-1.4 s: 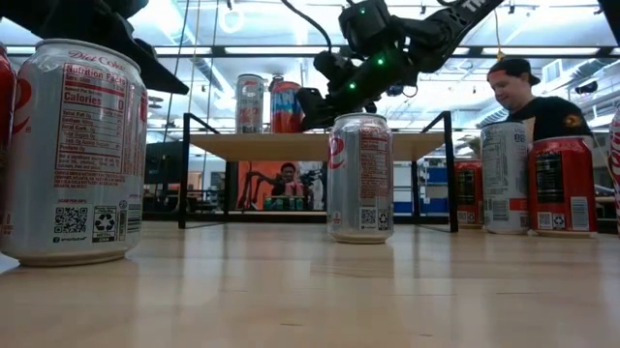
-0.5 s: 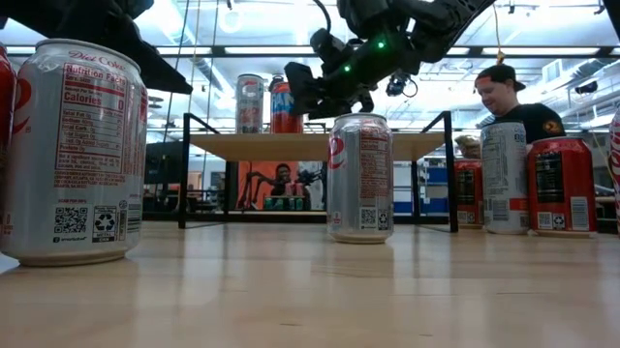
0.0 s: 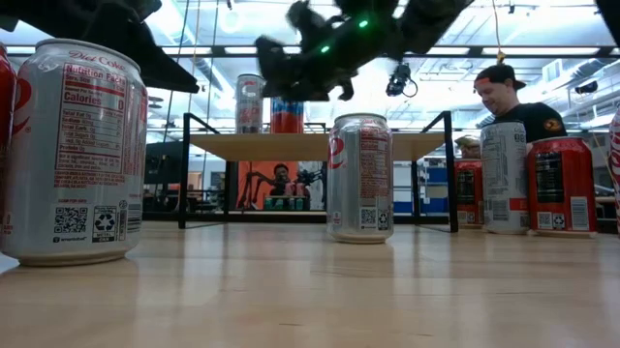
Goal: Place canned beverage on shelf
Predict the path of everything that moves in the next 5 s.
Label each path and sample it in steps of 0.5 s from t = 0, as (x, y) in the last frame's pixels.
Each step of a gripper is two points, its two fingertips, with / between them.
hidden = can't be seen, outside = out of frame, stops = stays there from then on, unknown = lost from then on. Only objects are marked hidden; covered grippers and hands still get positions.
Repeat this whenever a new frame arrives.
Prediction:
robot's left gripper: (200, 89)/(197, 82) (199, 92)/(194, 83) (195, 97)/(190, 90) (195, 98)/(190, 91) (195, 97)/(188, 87) (197, 75)/(180, 50) (202, 76)/(185, 53) (198, 81)/(181, 59) stops
robot's right gripper: (261, 96)/(281, 100) (249, 115)/(264, 118) (262, 135)/(276, 136) (267, 139)/(280, 141) (260, 127)/(273, 129) (284, 86)/(294, 87) (318, 93)/(326, 100) (330, 97)/(357, 108) (335, 124)/(363, 137) (348, 148)/(352, 152) (376, 149)/(363, 149)

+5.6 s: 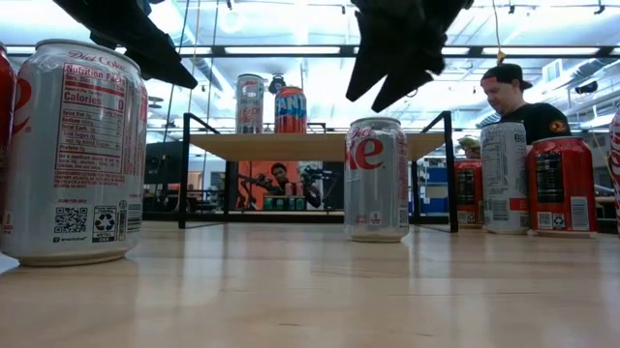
robot's left gripper: (195, 84)/(179, 62) (194, 86)/(178, 64) (194, 86)/(177, 64) (193, 87)/(176, 65) (193, 87)/(176, 65) (193, 88)/(177, 65) (200, 79)/(185, 56) (201, 83)/(189, 70) stops
robot's right gripper: (349, 99)/(374, 110) (350, 115)/(385, 130) (365, 168)/(379, 167) (380, 167)/(376, 167) (379, 152)/(375, 154) (351, 110)/(372, 121) (310, 73)/(329, 81) (309, 92)/(324, 98) (306, 123)/(320, 124) (299, 130)/(312, 131) (296, 115)/(307, 117)

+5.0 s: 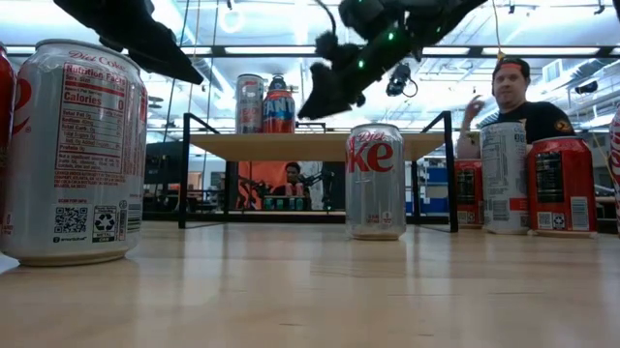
silver Diet Coke can: (376, 182) (376, 182) (376, 182) (377, 182) (370, 182) (335, 133) (302, 92) (306, 94) (316, 101) (322, 108) (324, 113)
robot's left gripper: (202, 80)/(191, 66) (205, 77)/(194, 61) (205, 77)/(195, 58) (202, 79)/(191, 61) (202, 79)/(191, 61) (203, 79)/(191, 61) (209, 74)/(197, 53) (217, 72)/(209, 51) (221, 68)/(212, 45) (228, 71)/(222, 48) (227, 71)/(220, 48)
robot's right gripper: (296, 115)/(307, 117) (292, 102)/(300, 105) (327, 118)/(342, 121) (349, 143)/(366, 142) (347, 149)/(357, 149) (325, 89)/(329, 100) (290, 46)/(296, 60) (290, 53)/(296, 65) (305, 71)/(311, 80) (308, 83)/(315, 87) (310, 96)/(314, 100)

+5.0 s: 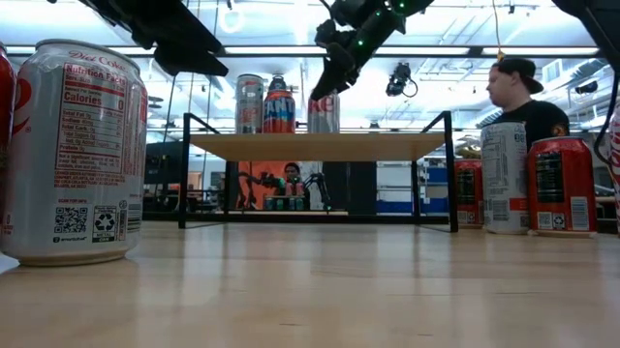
robot's left gripper: (227, 71)/(220, 48) (226, 73)/(219, 50) (221, 80)/(213, 60) (218, 85)/(208, 66) (218, 85)/(208, 66) (215, 88)/(205, 70) (214, 86)/(203, 66) (215, 86)/(204, 66) (213, 88)/(201, 70) (209, 93)/(197, 75) (207, 94)/(196, 76)
robot's right gripper: (310, 96)/(314, 100) (308, 98)/(315, 101) (312, 72)/(320, 75) (338, 103)/(346, 103) (335, 116)/(343, 116) (332, 112)/(340, 112) (330, 119)/(338, 119) (329, 109)/(337, 109) (332, 105)/(341, 109) (315, 119)/(327, 123) (307, 120)/(318, 126)

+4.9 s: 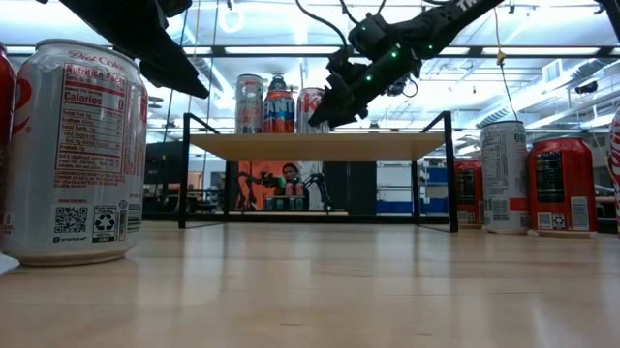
robot's left gripper: (207, 94)/(196, 77) (207, 95)/(197, 76) (207, 95)/(197, 75) (206, 96)/(198, 75) (206, 96)/(198, 75) (206, 96)/(198, 75) (199, 93)/(190, 73) (199, 94)/(192, 75) (227, 46)/(224, 15) (199, 28)/outside (197, 32)/(185, 4)
robot's right gripper: (307, 121)/(319, 126) (318, 121)/(323, 128) (317, 120)/(318, 125) (317, 128)/(320, 131) (322, 133)/(326, 130) (334, 141)/(337, 132) (338, 103)/(349, 101) (327, 79)/(336, 84) (324, 17)/(326, 35) outside/(352, 6) outside/(365, 12)

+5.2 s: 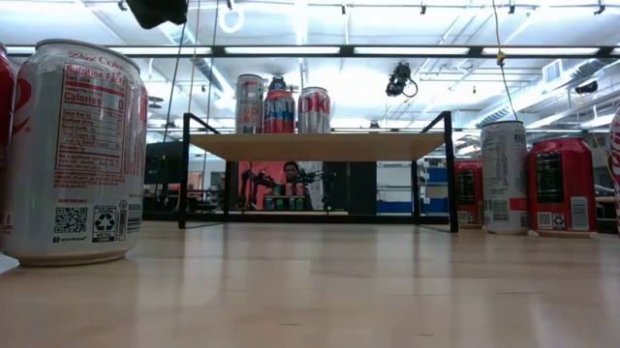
robot's left gripper: (181, 21)/outside (151, 61)/(115, 17) outside outside outside outside outside (13, 32)/outside (1, 51)/outside outside outside
robot's right gripper: outside outside outside outside/(355, 3) outside/(352, 8) outside/(352, 8) (353, 1)/(353, 11) (356, 5)/(354, 15) outside/(352, 9) stops

